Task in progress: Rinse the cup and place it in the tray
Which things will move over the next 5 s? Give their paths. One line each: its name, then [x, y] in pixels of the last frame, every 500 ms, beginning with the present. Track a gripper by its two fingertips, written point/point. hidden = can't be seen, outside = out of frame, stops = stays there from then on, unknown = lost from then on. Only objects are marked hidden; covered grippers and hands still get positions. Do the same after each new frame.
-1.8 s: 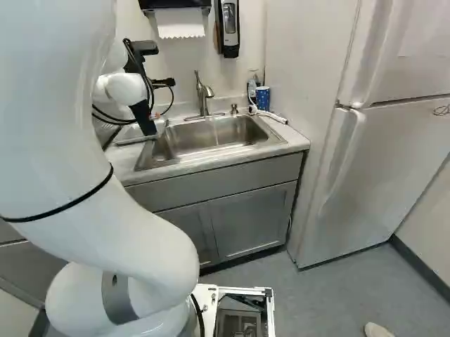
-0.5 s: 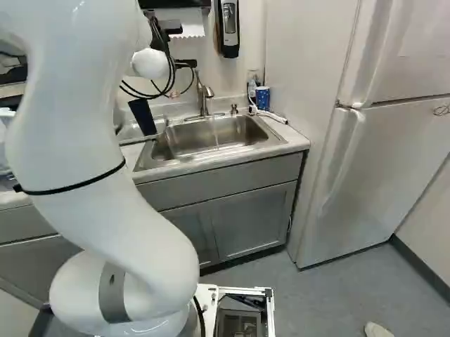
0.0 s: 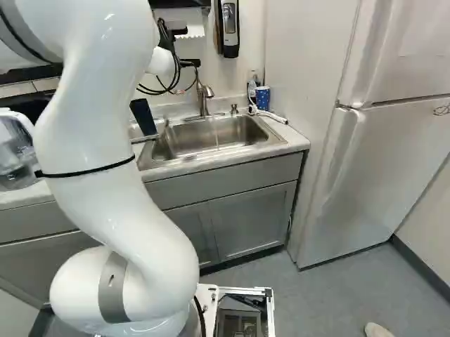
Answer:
black robot gripper: [171, 67]/[198, 62] [172, 68]/[199, 64] [172, 69]/[199, 65] [172, 70]/[199, 66] [171, 71]/[199, 67] [170, 72]/[198, 67] [170, 72]/[198, 67] [170, 72]/[197, 68] [169, 74]/[197, 69] [168, 75]/[196, 71] [167, 78]/[196, 74]

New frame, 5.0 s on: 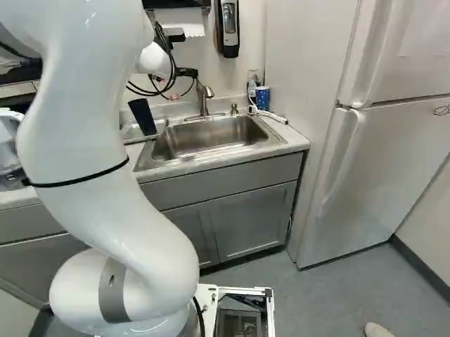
black robot gripper: [167, 78]/[196, 74] [169, 88]/[201, 84] [171, 99]/[205, 95] [173, 109]/[210, 105] [174, 112]/[212, 108] [175, 104]/[212, 100] [178, 86]/[213, 82] [179, 70]/[212, 66] [177, 64]/[208, 60] [174, 65]/[203, 61] [171, 68]/[199, 64]

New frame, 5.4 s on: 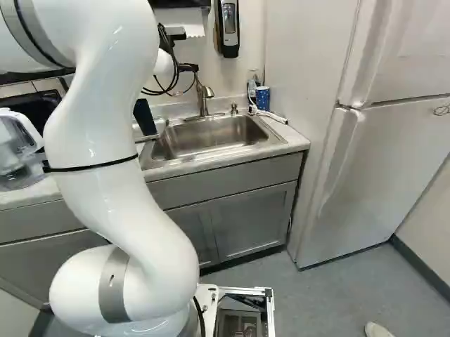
metal faucet handle: [198, 81] [198, 81] [198, 81] [198, 81] [198, 81] [198, 81] [198, 81] [198, 81] [199, 81] [201, 80] [215, 78]
black robot gripper: [169, 72]/[197, 68] [171, 76]/[199, 72] [173, 78]/[202, 74] [175, 79]/[206, 75] [176, 86]/[211, 82] [176, 101]/[213, 97] [176, 109]/[213, 105] stops

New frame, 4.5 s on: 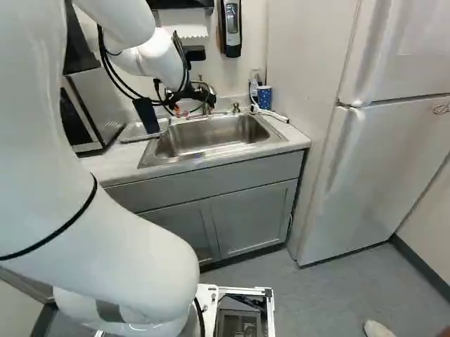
metal faucet handle: [201, 80] [215, 78] [224, 77] stops
black robot gripper: [176, 110]/[212, 105] [176, 110]/[212, 105] [176, 110]/[212, 105] [176, 110]/[212, 105] [176, 110]/[212, 105] [176, 110]/[212, 105] [177, 111]/[213, 107] [179, 115]/[215, 111] [182, 123]/[217, 118] [184, 135]/[220, 130] [187, 149]/[223, 144]

